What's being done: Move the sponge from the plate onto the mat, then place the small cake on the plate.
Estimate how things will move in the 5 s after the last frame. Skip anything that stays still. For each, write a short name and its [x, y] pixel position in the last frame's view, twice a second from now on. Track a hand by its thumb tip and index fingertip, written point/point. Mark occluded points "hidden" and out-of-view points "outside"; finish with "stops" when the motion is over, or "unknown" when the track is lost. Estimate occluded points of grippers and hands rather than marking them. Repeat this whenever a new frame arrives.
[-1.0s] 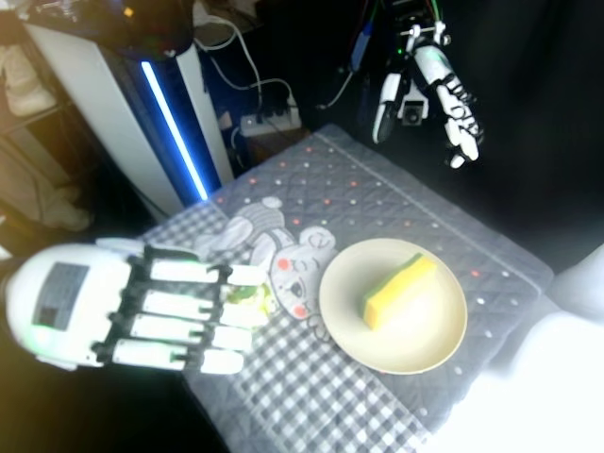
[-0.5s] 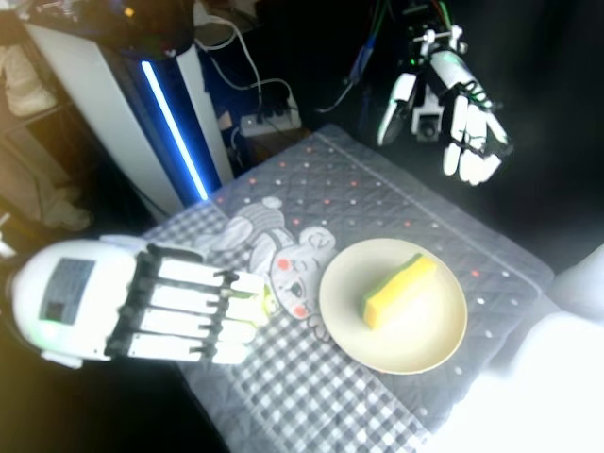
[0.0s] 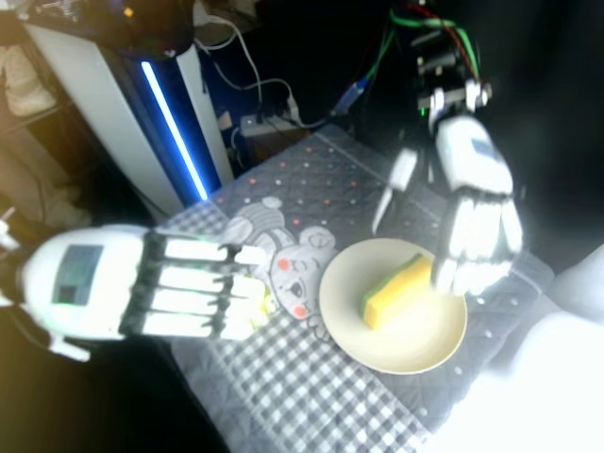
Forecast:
yellow and green sponge: [400, 292] [392, 256] [384, 220] [374, 196] [360, 190] [346, 183] [338, 179] stops
small green and white cake: [250, 301] [250, 301] [250, 301] [250, 301] [250, 301] [250, 301] [250, 301] [250, 301] [243, 298] [231, 294] hidden
left hand: [202, 243]/[265, 256] [201, 241]/[264, 255] [200, 238]/[263, 254] [200, 238]/[264, 255] [202, 241]/[267, 259] [204, 244]/[271, 263] [213, 260]/[276, 272] [228, 282]/[281, 287] [228, 288]/[275, 298] [258, 285]/[304, 299] [355, 272]/[399, 281]
right hand: [375, 231]/[438, 288] [375, 205]/[419, 254] [375, 178]/[401, 220] [366, 157]/[388, 192] [344, 144]/[384, 173] [323, 131]/[381, 154] [311, 122]/[383, 138] [314, 121]/[391, 137] [314, 126]/[391, 148] stops

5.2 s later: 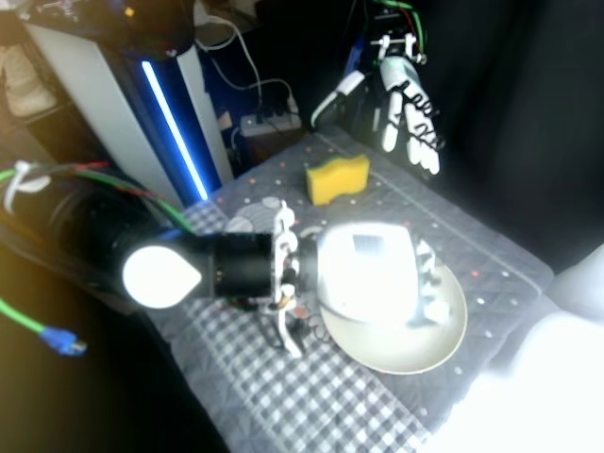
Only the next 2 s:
left hand: [394, 267]/[437, 274] [404, 260]/[463, 271] [358, 243]/[408, 252] [275, 219]/[297, 222] [191, 196]/[187, 191]
right hand: [313, 126]/[388, 150] [315, 131]/[386, 155] [326, 115]/[405, 143] [345, 86]/[437, 121] [363, 57]/[470, 99]

